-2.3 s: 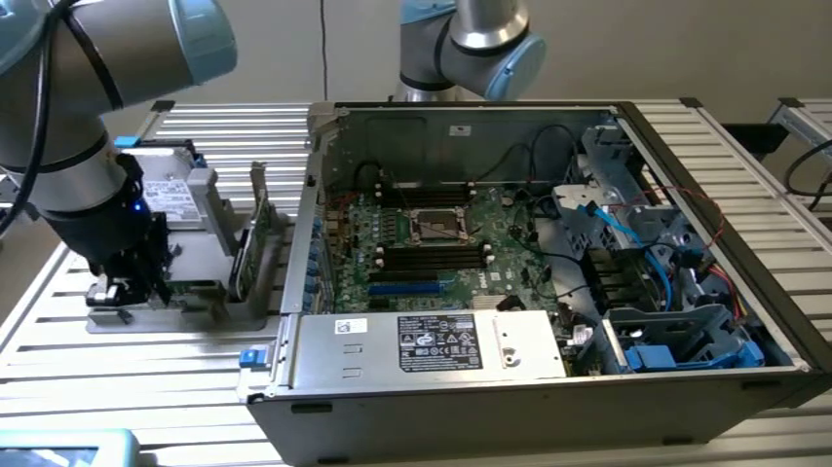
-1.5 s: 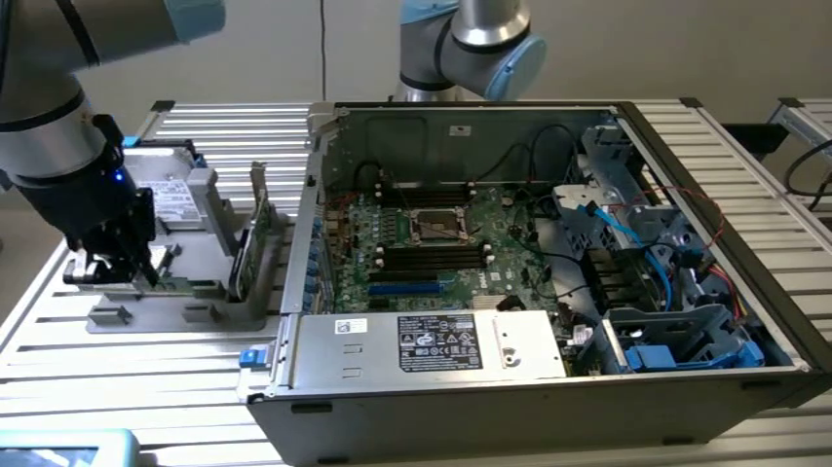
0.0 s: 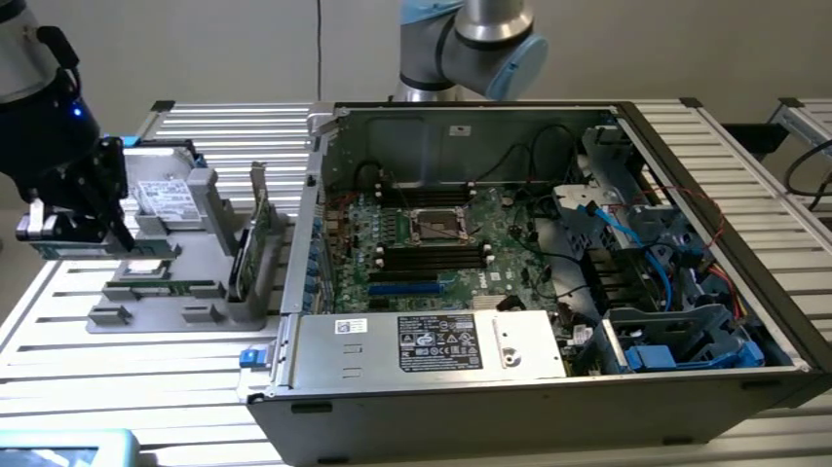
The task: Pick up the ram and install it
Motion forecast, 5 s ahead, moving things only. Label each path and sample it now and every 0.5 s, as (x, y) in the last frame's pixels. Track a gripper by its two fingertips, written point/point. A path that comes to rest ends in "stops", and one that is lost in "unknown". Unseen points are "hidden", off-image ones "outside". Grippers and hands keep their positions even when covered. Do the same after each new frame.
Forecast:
green RAM stick: (104, 248) (107, 233) (110, 219) (113, 204) (120, 190) (137, 181) (160, 177) (186, 175) (215, 174) (243, 173) (270, 173)
gripper: (122, 247)/(121, 250) (126, 232)/(125, 235) (131, 216)/(130, 219) (138, 201)/(137, 204) (148, 187)/(146, 190) (163, 177)/(162, 180) (189, 175)/(188, 178) (215, 174)/(214, 176) (243, 172)/(242, 175) (270, 172)/(269, 175) (296, 171)/(296, 174)

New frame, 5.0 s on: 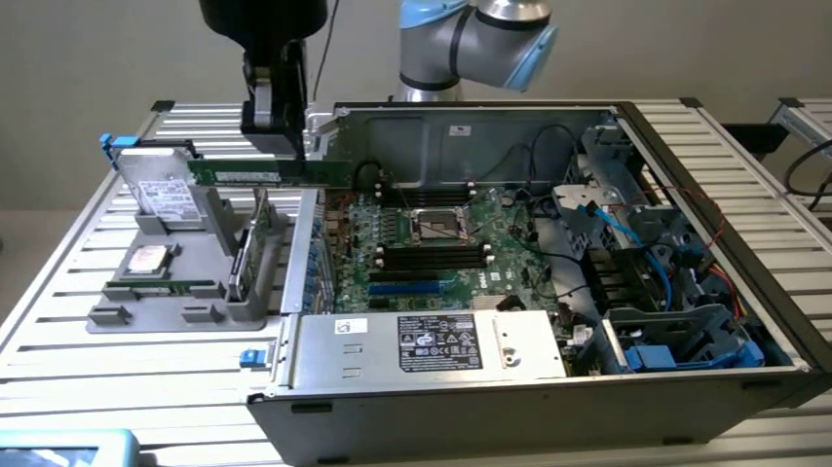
green RAM stick: (270, 173) (297, 172) (324, 171) (351, 170) (375, 170) (395, 169) (416, 169) (422, 161) (428, 155) (435, 151) (440, 148)
gripper: (296, 171)/(296, 174) (323, 170)/(323, 173) (350, 170)/(350, 173) (376, 169)/(377, 172) (403, 168)/(403, 171) (427, 168)/(427, 171) (439, 167)/(440, 169) (442, 159)/(443, 162) (451, 154)/(452, 156) (457, 149)/(457, 151) (462, 145)/(462, 147)

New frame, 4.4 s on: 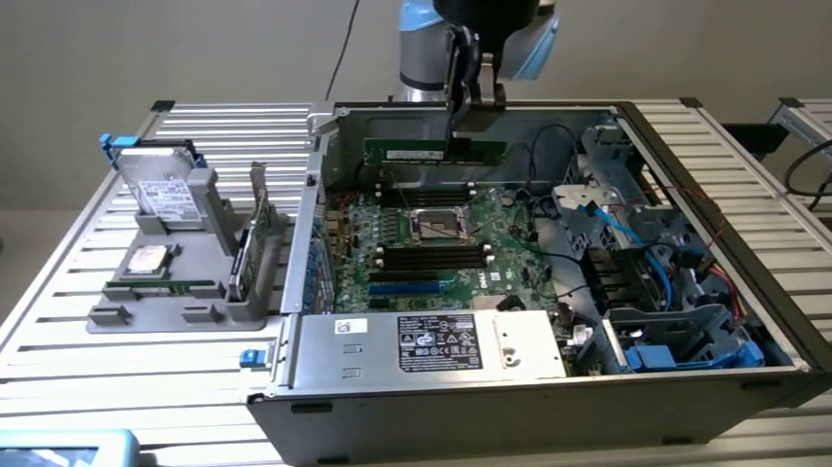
green RAM stick: (434, 152) (439, 149) (442, 145) (442, 141) (441, 139) (440, 140) (439, 144) (439, 150) (439, 157) (439, 163) (440, 168)
gripper: (456, 150)/(456, 152) (461, 145)/(461, 148) (462, 141)/(462, 144) (460, 138)/(461, 140) (458, 137)/(459, 139) (456, 138)/(457, 140) (455, 142)/(455, 144) (455, 148)/(455, 151) (456, 155)/(456, 157) (456, 161)/(457, 163) (457, 167)/(457, 169)

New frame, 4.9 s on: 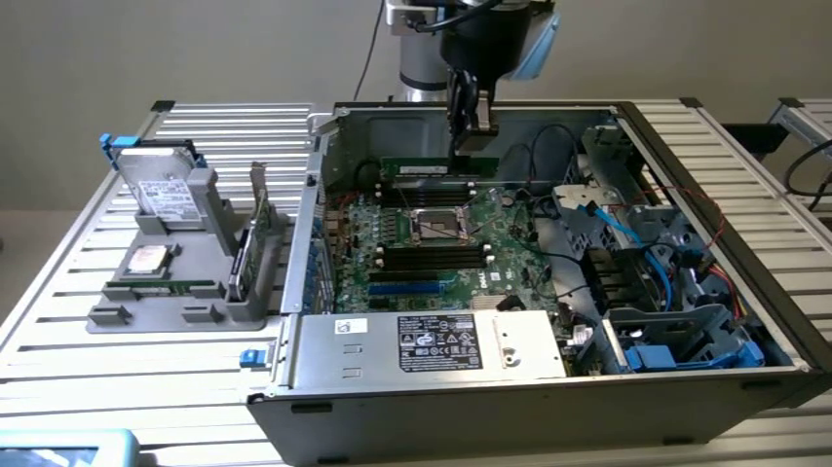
green RAM stick: (439, 167) (440, 173) (441, 178) (442, 182) (442, 186) (443, 189) (443, 192) (443, 196) (441, 201) (439, 207) (438, 212)
gripper: (457, 166)/(457, 168) (457, 171)/(457, 173) (457, 176)/(458, 178) (458, 181)/(458, 183) (459, 184)/(460, 186) (459, 188)/(460, 190) (459, 192)/(459, 194) (458, 194)/(459, 196) (457, 200)/(458, 202) (456, 205)/(457, 207) (454, 211)/(455, 213)

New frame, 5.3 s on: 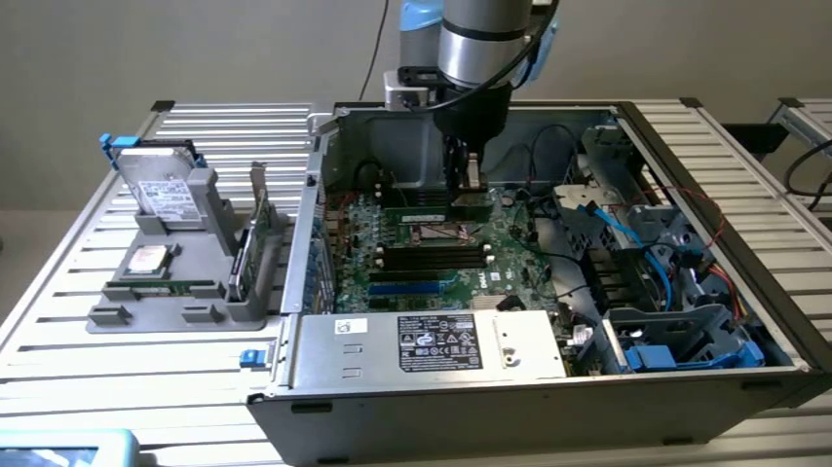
green RAM stick: (437, 215) (436, 219) (435, 222) (435, 224) (435, 229) (436, 233) (437, 237) (437, 239) stops
gripper: (453, 214)/(454, 216) (452, 218)/(453, 220) (452, 220)/(452, 222) (452, 224)/(452, 226) (452, 228)/(452, 230) (451, 232)/(452, 234) (451, 235)/(452, 238) (452, 238)/(452, 240) stops

